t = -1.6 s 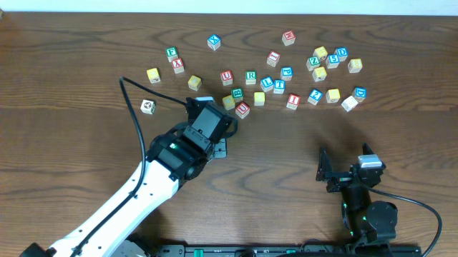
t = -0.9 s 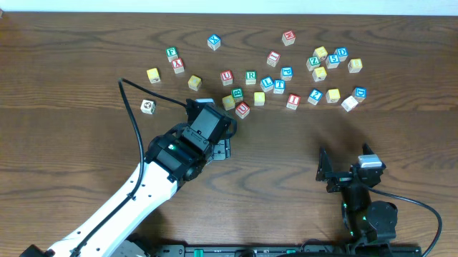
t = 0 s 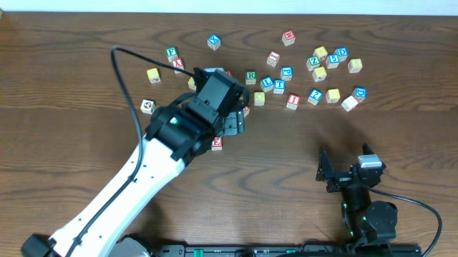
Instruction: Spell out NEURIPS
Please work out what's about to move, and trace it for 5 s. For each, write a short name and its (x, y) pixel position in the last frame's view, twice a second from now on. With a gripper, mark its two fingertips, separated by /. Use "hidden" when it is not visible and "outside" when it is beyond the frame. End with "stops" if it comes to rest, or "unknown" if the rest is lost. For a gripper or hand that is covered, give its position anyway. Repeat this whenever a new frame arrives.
left gripper: (212, 123)/(238, 125) (214, 100)/(240, 99) (216, 77)/(243, 74) (218, 67)/(244, 63) (219, 74)/(244, 71) (219, 75)/(242, 72) (215, 74)/(236, 70) (215, 72)/(236, 69) (220, 75)/(241, 72) (224, 78)/(245, 76) (224, 80)/(242, 77)

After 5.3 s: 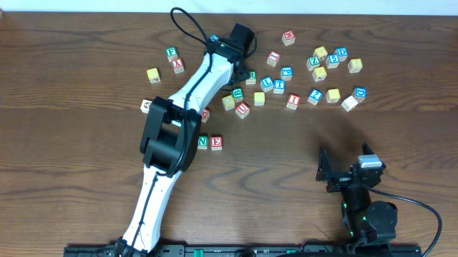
left gripper: (223, 81)/(241, 79) (225, 81)/(238, 79) (225, 81)/(238, 79) (225, 73)/(239, 71) (220, 63)/(235, 61) (195, 89)/(210, 88) (208, 117)/(223, 118) (253, 151)/(266, 153) (247, 156)/(260, 158) (245, 153)/(258, 155) (241, 150)/(254, 152)

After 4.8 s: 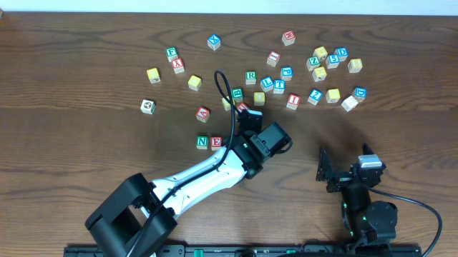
left gripper: (243, 152)/(256, 154) (238, 147)/(251, 150) (233, 145)/(246, 147) (230, 145)/(243, 146) (229, 145)/(242, 147) (229, 145)/(242, 147) (229, 146)/(242, 147) (228, 146)/(241, 148) (227, 145)/(240, 147) stops

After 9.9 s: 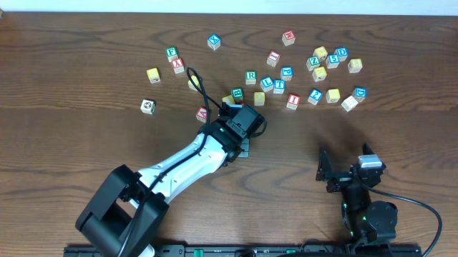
left gripper: (221, 144)/(242, 146) (221, 144)/(243, 146) (222, 144)/(244, 146) (219, 143)/(242, 146) (209, 141)/(233, 143) (165, 136)/(190, 137) (133, 139)/(158, 139) stops
right gripper: (322, 148)/(365, 143) (322, 148)/(365, 143) (322, 148)/(365, 143) (322, 148)/(365, 143) (322, 148)/(365, 143) (322, 148)/(365, 143) (322, 148)/(365, 143) (322, 148)/(365, 143) (324, 145)/(368, 139) (314, 130)/(359, 117) (294, 82)/(313, 76)

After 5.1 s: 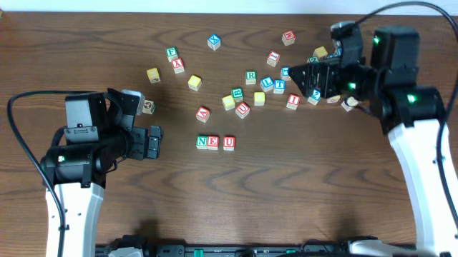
right gripper: (290, 71)/(303, 66) (268, 72)/(288, 68) (248, 72)/(275, 70) (241, 69)/(268, 69) (236, 67)/(262, 69) (235, 68)/(260, 70) (237, 71)/(260, 74) (238, 74)/(260, 76) (240, 74)/(259, 76) (242, 75)/(258, 77) (243, 77)/(257, 79)

